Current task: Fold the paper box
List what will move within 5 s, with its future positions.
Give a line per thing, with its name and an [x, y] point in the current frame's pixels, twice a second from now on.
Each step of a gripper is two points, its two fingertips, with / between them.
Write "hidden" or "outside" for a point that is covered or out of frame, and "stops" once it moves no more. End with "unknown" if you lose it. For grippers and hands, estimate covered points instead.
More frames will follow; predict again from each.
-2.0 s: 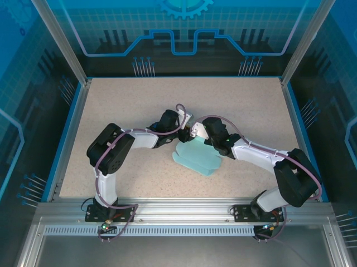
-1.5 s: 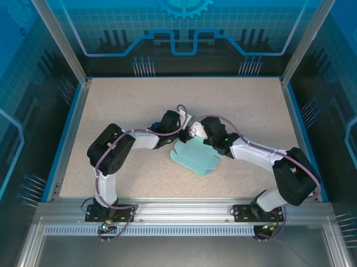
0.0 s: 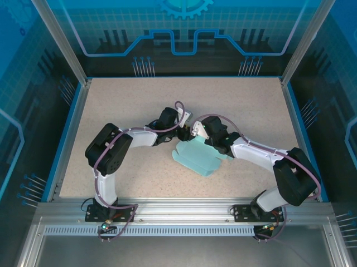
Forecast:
robot's left gripper: [188, 127]/[195, 132] [189, 126]/[196, 131] [194, 127]/[197, 129] [193, 128]/[195, 129] [188, 128]/[194, 131] [191, 127]/[194, 129] [190, 125]/[195, 128] [186, 127]/[194, 132] [185, 132]/[193, 138] [190, 134]/[195, 137] [190, 134]/[195, 138]

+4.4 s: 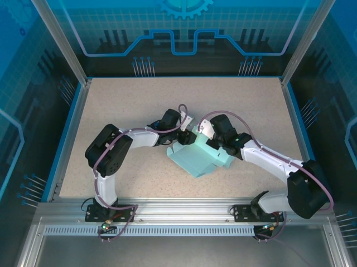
robot's left gripper: [189, 133]/[195, 137] [190, 134]/[195, 138] [192, 135]/[195, 137] [192, 132]/[194, 134] [191, 132]/[192, 132] [187, 130]/[194, 134] [186, 130]/[195, 135] [188, 128]/[198, 134] [193, 125]/[199, 130] [196, 127]/[200, 130] [197, 127]/[199, 128]

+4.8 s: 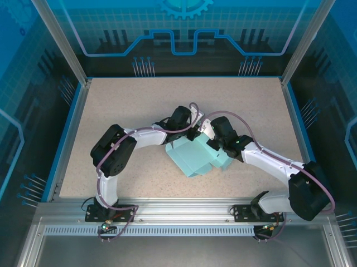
mint green paper box: [199, 149] [199, 149] [199, 150] [200, 151] [200, 150] [197, 146] [196, 143] stops
robot's left gripper: [197, 127]/[199, 129] [197, 126]/[199, 128] [191, 127]/[198, 131] [190, 129]/[198, 134] [195, 133]/[197, 134] [191, 129]/[192, 130] [187, 125]/[188, 126] stops
robot's right gripper: [212, 133]/[212, 133] [213, 132]/[213, 132] [212, 134]/[212, 133] [212, 135]/[212, 135] [212, 134]/[212, 134] [209, 135]/[216, 128] [213, 133]/[223, 129] [207, 134]/[216, 132] [212, 141]/[222, 140] [217, 148]/[227, 149] [216, 142]/[223, 144]

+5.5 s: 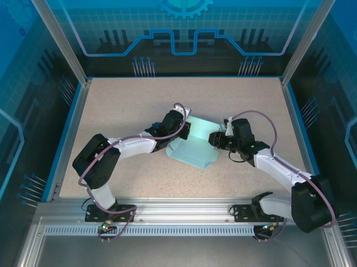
mint green paper box: [196, 141] [196, 141] [195, 135] [194, 134] [192, 135] [190, 135] [193, 136] [195, 135] [200, 135] [201, 135] [198, 136]
robot's right gripper: [210, 138]/[215, 139] [212, 137]/[219, 138] [232, 134]/[241, 134] [226, 134]/[233, 134] [215, 133]/[222, 132] [212, 134]/[218, 133] [211, 134]/[217, 132] [213, 130]/[216, 129] [220, 127]/[221, 127] [221, 125]/[223, 125] [219, 125]/[226, 124]

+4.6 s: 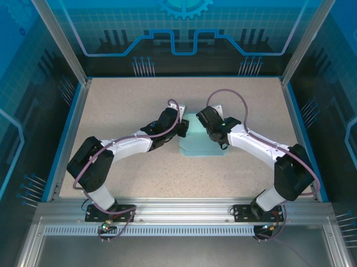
mint green paper box: [201, 135] [197, 137] [192, 139] [188, 141] [187, 145] [194, 141] [193, 141] [189, 143] [186, 144] [191, 138] [194, 135]
robot's left gripper: [185, 122]/[187, 122] [186, 121]/[187, 122] [185, 123]/[186, 124] [179, 131]/[180, 132] [181, 132]/[185, 135] [184, 127]/[191, 132] [179, 108]/[190, 114] [144, 130]/[157, 130] [165, 141]/[174, 140] [182, 119]/[191, 119] [168, 108]/[179, 107]
robot's right gripper: [220, 125]/[223, 125] [218, 125]/[226, 124] [214, 122]/[226, 121] [220, 121]/[231, 120] [218, 135]/[228, 135] [216, 137]/[226, 137] [204, 131]/[214, 131] [198, 147]/[206, 147] [194, 151]/[201, 152] [195, 150]/[202, 152] [210, 130]/[219, 128]

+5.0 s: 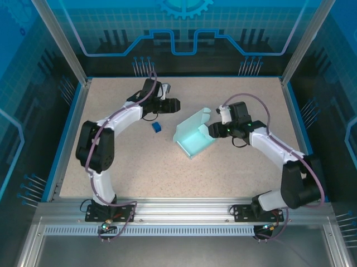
small blue block: [157, 127] [157, 127] [157, 127] [157, 127] hidden hidden [160, 127] hidden [161, 125] [205, 140] hidden
robot's left gripper: [168, 108]/[179, 107] [163, 106]/[174, 106] [162, 109]/[173, 110] [157, 117]/[168, 117] [146, 123]/[160, 123] [148, 132]/[162, 130] [156, 125]/[168, 124] [157, 128]/[165, 128] [159, 128]/[165, 129] [201, 140]/[206, 144] [197, 136]/[202, 141]
robot's right gripper: [210, 130]/[219, 128] [209, 136]/[215, 133] [209, 138]/[210, 136] [211, 135]/[212, 135] [211, 137]/[219, 133] [210, 133]/[219, 130] [210, 135]/[219, 131] [211, 133]/[220, 130] [219, 129]/[229, 126] [231, 130]/[241, 129] [235, 131]/[245, 130]

